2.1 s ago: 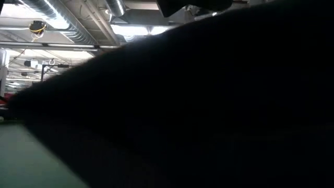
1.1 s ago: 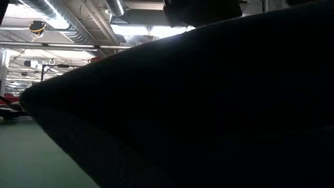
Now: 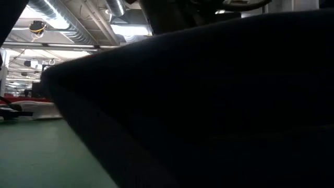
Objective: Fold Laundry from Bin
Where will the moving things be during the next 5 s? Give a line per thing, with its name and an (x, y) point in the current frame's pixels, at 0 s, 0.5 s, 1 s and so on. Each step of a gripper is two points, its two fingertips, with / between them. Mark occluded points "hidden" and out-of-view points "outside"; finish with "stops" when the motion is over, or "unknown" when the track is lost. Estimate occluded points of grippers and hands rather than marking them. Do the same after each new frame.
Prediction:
dark blue jeans: (211, 102) (219, 97) (233, 98) (247, 98) (258, 99) stops
right gripper: (176, 70)/(197, 70) (185, 78)/(201, 78) (196, 86)/(208, 84) (206, 93)/(216, 91) (219, 91)/(227, 87) (235, 60)/(244, 53) (251, 40)/(262, 30) outside outside outside outside

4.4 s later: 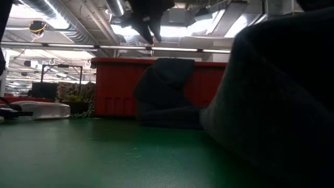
dark blue jeans: (257, 98) (256, 98) (256, 97) (255, 96) (254, 92) (256, 90) stops
left gripper: (152, 44)/(160, 42) (153, 47)/(159, 46) (155, 50)/(159, 49) (155, 45)/(158, 44) outside outside outside outside outside outside outside

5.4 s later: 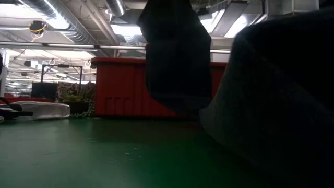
left gripper: outside outside outside outside outside outside outside outside outside (149, 20)/(151, 8) (156, 23)/(159, 10)

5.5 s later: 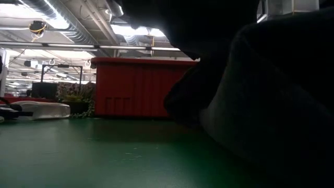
dark blue jeans: (253, 81) (250, 82) (245, 84) (240, 87) (233, 90) (223, 91) (208, 91) (208, 91) (207, 91) (205, 90) (204, 90)
left gripper: (163, 27)/(167, 13) (160, 29)/(163, 20) (149, 21)/(150, 18) (114, 12)/(116, 10) (81, 6)/(83, 4) (55, 3)/(58, 2) stops
right gripper: outside outside outside (124, 15)/(127, 18) (123, 27)/(126, 31) (124, 43)/(129, 46) (143, 43)/(150, 43) (171, 62)/(183, 61) (166, 82)/(182, 81) (164, 104)/(173, 105) (168, 102)/(171, 102)

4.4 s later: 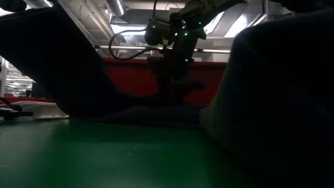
dark blue jeans: (206, 90) (204, 90) (204, 89) (211, 91) (222, 94) (221, 93) stops
left gripper: (55, 6)/(57, 5) (54, 5)/(57, 4) (52, 3)/(55, 1) (52, 8)/(55, 6) (104, 9)/(108, 9) (100, 11)/(104, 10) (96, 13)/(100, 12) stops
right gripper: (163, 105)/(173, 106) (168, 102)/(171, 102) (168, 101)/(172, 102) (166, 95)/(170, 95) (166, 90)/(170, 90) (152, 92)/(158, 95) (137, 95)/(146, 100) (138, 95)/(149, 100) (137, 92)/(149, 98) (137, 83)/(151, 89) (142, 68)/(160, 75)

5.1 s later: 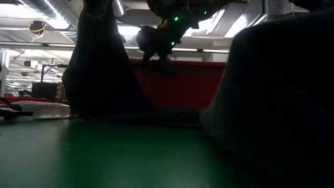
dark blue jeans: (221, 91) (223, 93) (230, 95) (238, 97) (240, 99) (240, 100) (240, 100) (241, 100) (242, 100) (245, 102) (248, 103)
left gripper: (96, 14)/(100, 13) (110, 25)/(114, 25) (141, 33)/(145, 32) (173, 41)/(177, 40) (187, 51)/(190, 49) (193, 60)/(196, 58) (195, 59)/(197, 57) (194, 58)/(196, 54) (193, 56)/(196, 52) (193, 56)/(198, 51) (187, 50)/(192, 43)
right gripper: (143, 66)/(161, 73) (167, 49)/(175, 55) (186, 42)/(196, 47) (204, 37)/(217, 38) (207, 48)/(217, 49) (204, 66)/(210, 67) (205, 76)/(210, 78) (208, 76)/(214, 80) (210, 76)/(218, 82) (214, 80)/(219, 82) (213, 79)/(218, 81)

